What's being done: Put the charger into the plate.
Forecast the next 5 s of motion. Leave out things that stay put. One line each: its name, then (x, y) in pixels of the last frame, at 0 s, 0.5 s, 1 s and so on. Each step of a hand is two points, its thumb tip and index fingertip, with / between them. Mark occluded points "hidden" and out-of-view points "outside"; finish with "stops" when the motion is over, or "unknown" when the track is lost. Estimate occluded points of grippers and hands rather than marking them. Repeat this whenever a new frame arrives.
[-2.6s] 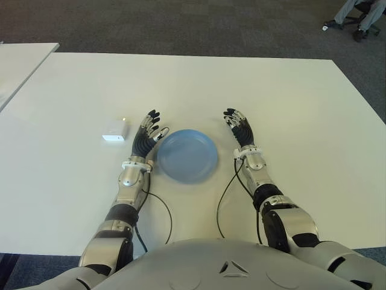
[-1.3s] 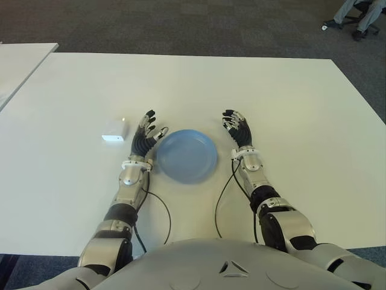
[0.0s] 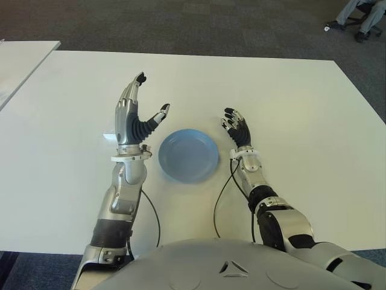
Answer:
left robot hand: (168, 105)/(143, 72) (157, 106)/(129, 77) (145, 108)/(116, 81) (136, 110)/(105, 86) (133, 116)/(103, 94) (131, 121)/(100, 104) (132, 126)/(100, 116) (133, 130)/(101, 123) (136, 134)/(105, 126) (137, 137)/(106, 128) (133, 135)/(102, 125)

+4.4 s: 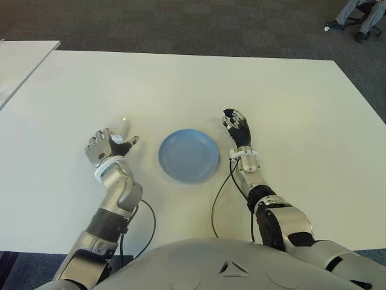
left robot hand: (138, 137)/(107, 129) (133, 136)/(102, 126) (132, 132)/(101, 121) (130, 127)/(97, 116) (128, 124)/(95, 111) (125, 119)/(92, 103) (122, 115)/(90, 97) (118, 116)/(91, 98) (119, 118)/(93, 100) (121, 119)/(96, 100) (125, 118)/(100, 98)

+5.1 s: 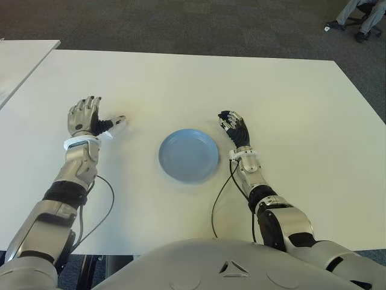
left robot hand: (125, 117)/(100, 97) (127, 116)/(101, 97) (130, 119)/(105, 101) (130, 126)/(107, 110) (131, 130)/(108, 114) (132, 129)/(108, 114) (132, 129)/(108, 113) (132, 129)/(109, 113) (132, 129)/(110, 113) (131, 129)/(110, 114) (130, 131)/(109, 115)

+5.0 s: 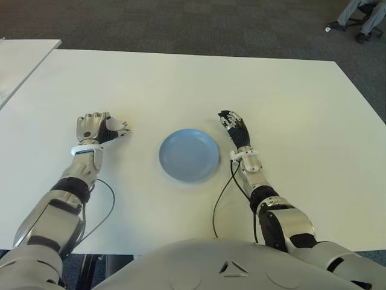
white charger: (113, 126) (113, 121) (115, 103) (129, 90) (155, 96) (184, 106) (194, 121) (200, 128) (198, 136) (196, 143) (198, 156)
left robot hand: (130, 131)/(109, 115) (133, 126)/(111, 111) (136, 109)/(111, 89) (151, 97)/(125, 75) (176, 106)/(155, 80) (204, 119)/(188, 89) (210, 135)/(199, 105) (216, 142)/(206, 112) (213, 149)/(205, 120) (209, 157)/(205, 127) (216, 160)/(215, 124)
right robot hand: (221, 118)/(219, 113) (220, 118)/(218, 113) (220, 118)/(218, 113) (222, 117)/(223, 110) (225, 117)/(229, 107) (228, 116)/(236, 104) (228, 116)/(238, 104) (228, 116)/(237, 104) stops

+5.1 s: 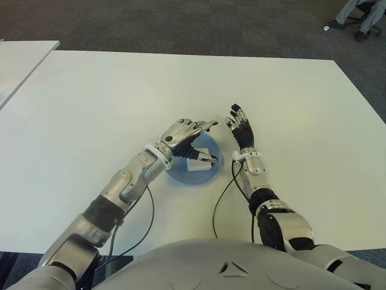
left robot hand: (218, 160)/(218, 123) (218, 159)/(218, 121) (221, 147)/(222, 100) (206, 122)/(198, 66) (192, 108)/(177, 52) (178, 114)/(161, 70) (164, 119)/(146, 89) (155, 122)/(137, 101) (155, 123)/(139, 105) (155, 124)/(142, 109) (156, 125)/(143, 111)

